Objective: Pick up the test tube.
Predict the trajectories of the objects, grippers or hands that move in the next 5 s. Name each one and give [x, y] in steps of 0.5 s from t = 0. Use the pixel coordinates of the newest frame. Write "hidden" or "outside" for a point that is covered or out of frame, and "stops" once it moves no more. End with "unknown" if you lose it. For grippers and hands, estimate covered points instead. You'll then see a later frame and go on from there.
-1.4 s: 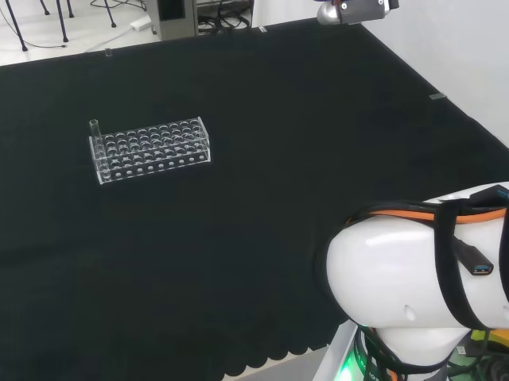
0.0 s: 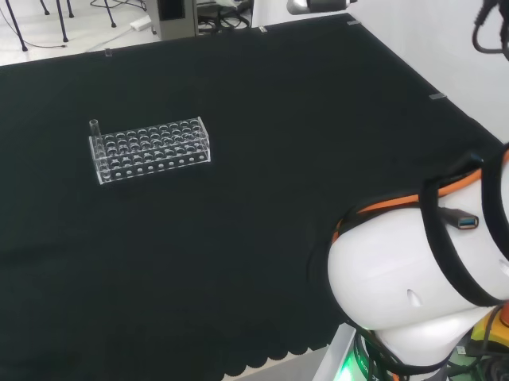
robot's hand: outside outside outside [161, 9] [134, 41] [123, 69] [109, 90] [102, 110] [101, 132] [101, 124] [111, 130]

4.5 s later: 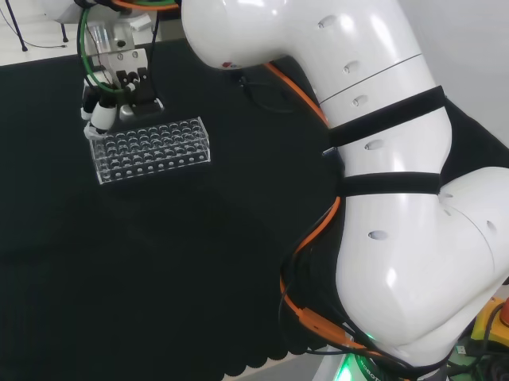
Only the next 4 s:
clear glass test tube: [100, 148] [100, 148] [100, 148] [99, 148] [99, 148] [99, 147] [98, 144] [95, 135] [93, 120]
robot's hand: [101, 124] [111, 130] [109, 127] [102, 122] [94, 132] [94, 131] [93, 123] [92, 113] [91, 99]

